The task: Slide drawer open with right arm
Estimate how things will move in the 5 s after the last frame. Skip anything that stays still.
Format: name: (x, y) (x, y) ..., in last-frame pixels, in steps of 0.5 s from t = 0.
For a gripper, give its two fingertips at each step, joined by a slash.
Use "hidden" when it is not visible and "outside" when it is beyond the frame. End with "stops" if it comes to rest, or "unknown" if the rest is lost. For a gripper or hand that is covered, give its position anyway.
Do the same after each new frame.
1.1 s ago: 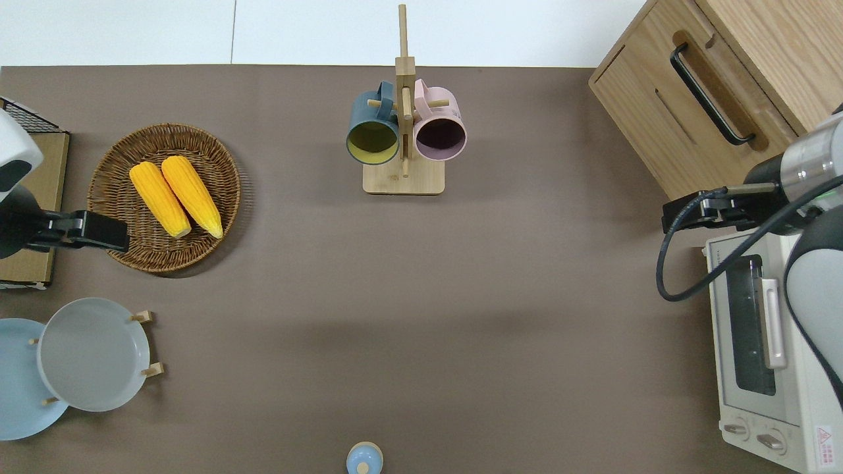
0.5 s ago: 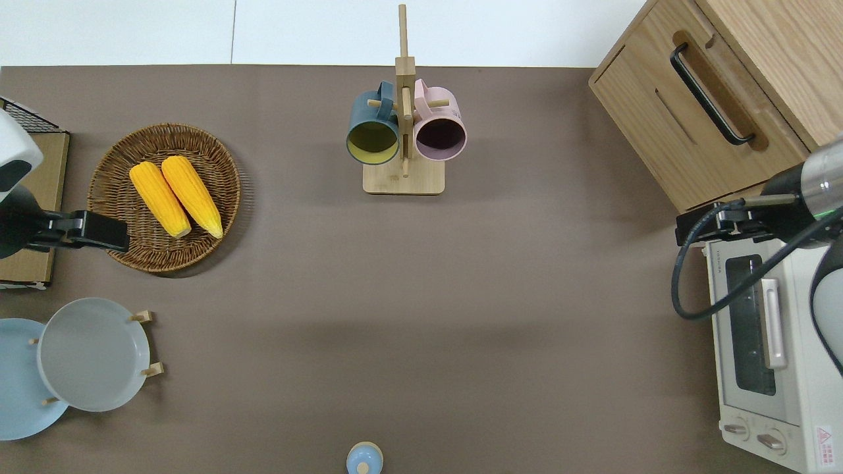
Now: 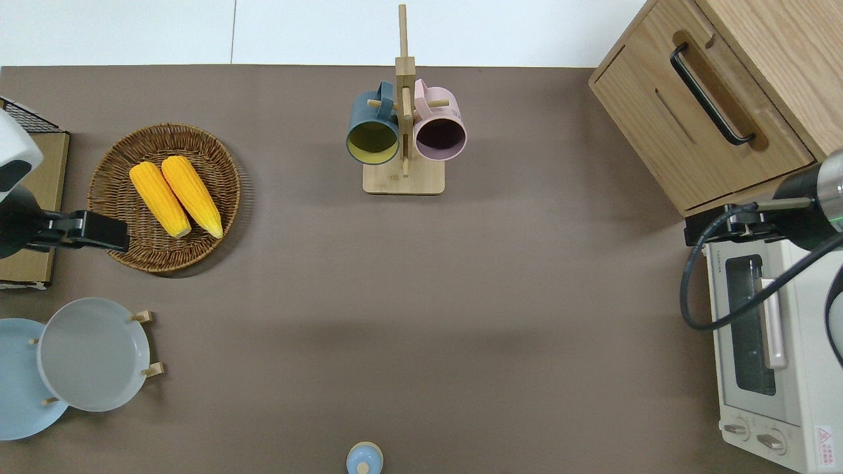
wooden drawer with black handle: (780, 58) (780, 58) (780, 58) (780, 58) (780, 58) (780, 58) (780, 58) (780, 58) (779, 59) (769, 65) (733, 85)
robot's right gripper: (764, 236)/(692, 238) (760, 201)/(678, 217) (733, 150)/(658, 181) (721, 112)/(663, 151) (711, 111)/(668, 144) (729, 103)/(685, 133) (724, 91)/(685, 121) (727, 87)/(702, 108) (712, 93)/(705, 99) (703, 98)/(696, 104) (659, 124)/(652, 130)

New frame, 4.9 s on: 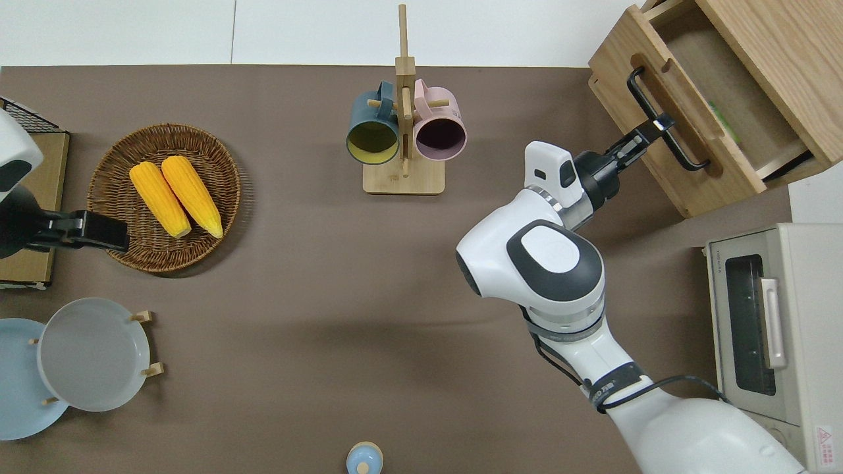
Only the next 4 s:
wooden drawer with black handle: (739, 82) (692, 110) (654, 132) (645, 139) stops
robot's right gripper: (665, 120)/(659, 125) (615, 150)/(609, 155) (566, 181)/(562, 185) (565, 181)/(561, 186) (570, 175)/(550, 193) (559, 197)/(529, 210) (538, 221)/(492, 232) (577, 219)/(510, 228) (652, 221)/(573, 225)

